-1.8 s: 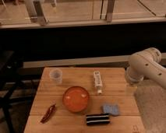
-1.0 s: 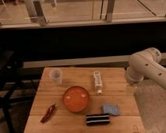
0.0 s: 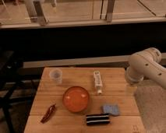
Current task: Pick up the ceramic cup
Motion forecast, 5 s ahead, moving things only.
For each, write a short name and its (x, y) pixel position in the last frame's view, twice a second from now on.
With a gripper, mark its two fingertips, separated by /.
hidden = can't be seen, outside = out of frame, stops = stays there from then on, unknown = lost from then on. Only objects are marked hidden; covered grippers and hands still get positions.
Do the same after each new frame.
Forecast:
robot's right gripper: (127, 96)/(122, 78) (126, 96)/(121, 77) (117, 91)/(111, 73) (109, 88)/(103, 71) (103, 85)/(95, 68) (96, 80)/(87, 65) (91, 77)/(81, 62) (86, 74)/(75, 59) (81, 72)/(70, 59) (77, 72)/(64, 59) (73, 72)/(60, 60)

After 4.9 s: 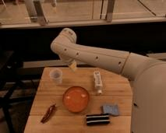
robot's right gripper: (74, 72)/(61, 60) (71, 72)/(57, 61) (67, 73)/(54, 63) (66, 76)/(52, 65) (65, 77)/(51, 67) (64, 79)/(50, 70) (65, 80)/(51, 71) (65, 81)/(52, 73) (65, 81)/(52, 73) (64, 81)/(53, 73) (62, 79)/(54, 74)

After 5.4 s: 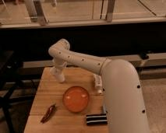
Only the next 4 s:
translucent plastic cup: (58, 74) (56, 71) (56, 71) (56, 70) (56, 70) (57, 70) (57, 71) (58, 71) (58, 70)
robot's right gripper: (59, 74)/(57, 73) (59, 73)/(57, 72) (59, 72)/(57, 71) (59, 71)/(57, 70) (60, 71)/(58, 70) (60, 71)/(59, 70) (61, 71)/(60, 70) (62, 71)/(60, 70) (63, 71)/(61, 70)

